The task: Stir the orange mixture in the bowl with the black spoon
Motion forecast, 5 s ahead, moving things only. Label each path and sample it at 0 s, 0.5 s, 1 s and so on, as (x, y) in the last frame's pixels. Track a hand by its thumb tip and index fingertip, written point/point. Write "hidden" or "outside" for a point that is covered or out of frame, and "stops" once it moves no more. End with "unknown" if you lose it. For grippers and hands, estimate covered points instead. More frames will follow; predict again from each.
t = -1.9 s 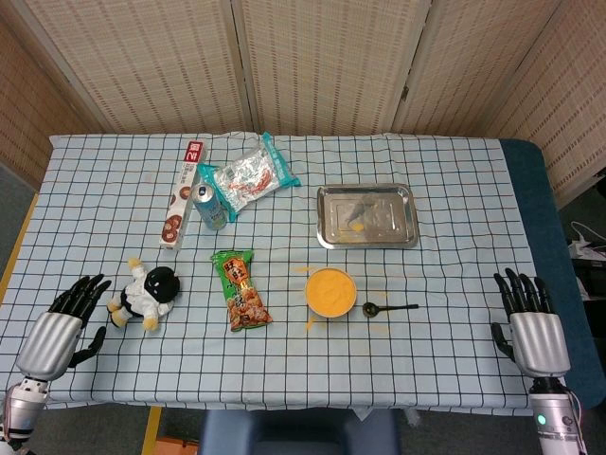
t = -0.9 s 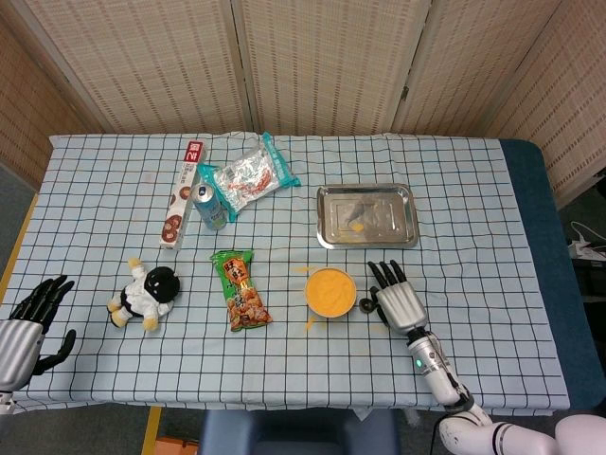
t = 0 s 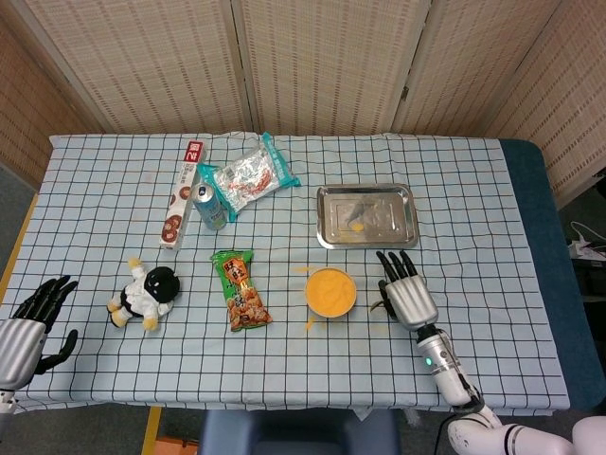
black spoon: (392, 300) (358, 282) (341, 282) (336, 280) (337, 280) (337, 280) (337, 280) (337, 281) (337, 284) (335, 282) (334, 275)
left robot hand: (75, 330)/(78, 282) (78, 332)/(80, 282) (79, 333)/(83, 283) (80, 333)/(84, 285) (85, 333)/(90, 284) (86, 330)/(92, 282) (87, 330)/(93, 282) (89, 330)/(95, 283) stops
right robot hand: (383, 294)/(381, 282) (348, 273)/(345, 261) (330, 280)/(324, 269) (344, 278)/(337, 260) (358, 267)/(349, 246) (361, 267)/(355, 248) (360, 267)/(354, 249) (359, 268)/(354, 249) (358, 269)/(353, 250) (357, 270)/(352, 252) (358, 264)/(353, 246)

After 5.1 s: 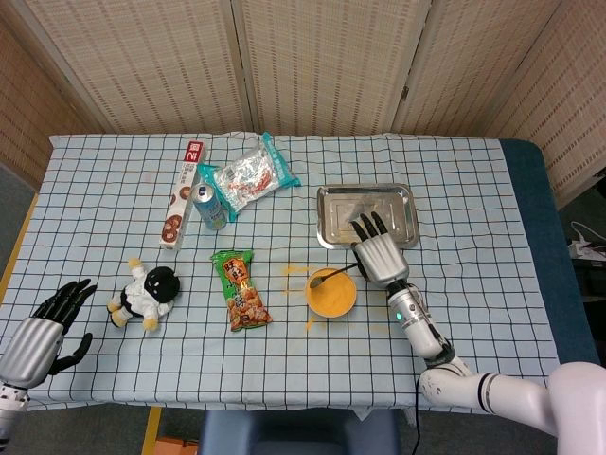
black spoon: (334, 274) (339, 281) (345, 281) (336, 279) (347, 285) (344, 275) (336, 281) (344, 284) (350, 288) (348, 288) (338, 284)
right robot hand: (359, 263)/(353, 245) (362, 271)/(354, 253) (370, 269)/(362, 251) (359, 267)/(352, 249) (366, 271)/(360, 252) (360, 262)/(353, 244) (347, 269)/(339, 249) (355, 273)/(348, 253) (362, 276)/(355, 254) (358, 277)/(351, 255) (347, 274)/(340, 253)

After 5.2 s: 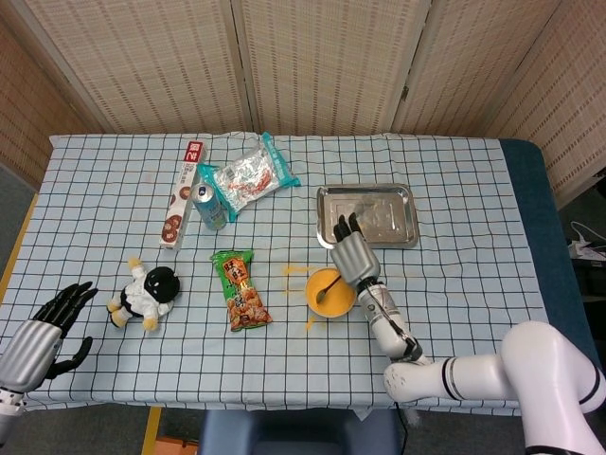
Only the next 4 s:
black spoon: (334, 282) (348, 290) (347, 289) (342, 282) (336, 275) (335, 278) (348, 282) (358, 241) (364, 218)
right robot hand: (343, 273)/(335, 252) (354, 281)/(346, 258) (350, 282)/(341, 259) (345, 276)/(338, 254) (342, 268)/(336, 249) (339, 272)/(333, 252) (353, 275)/(346, 252) (369, 233)/(366, 213) (376, 212)/(374, 185)

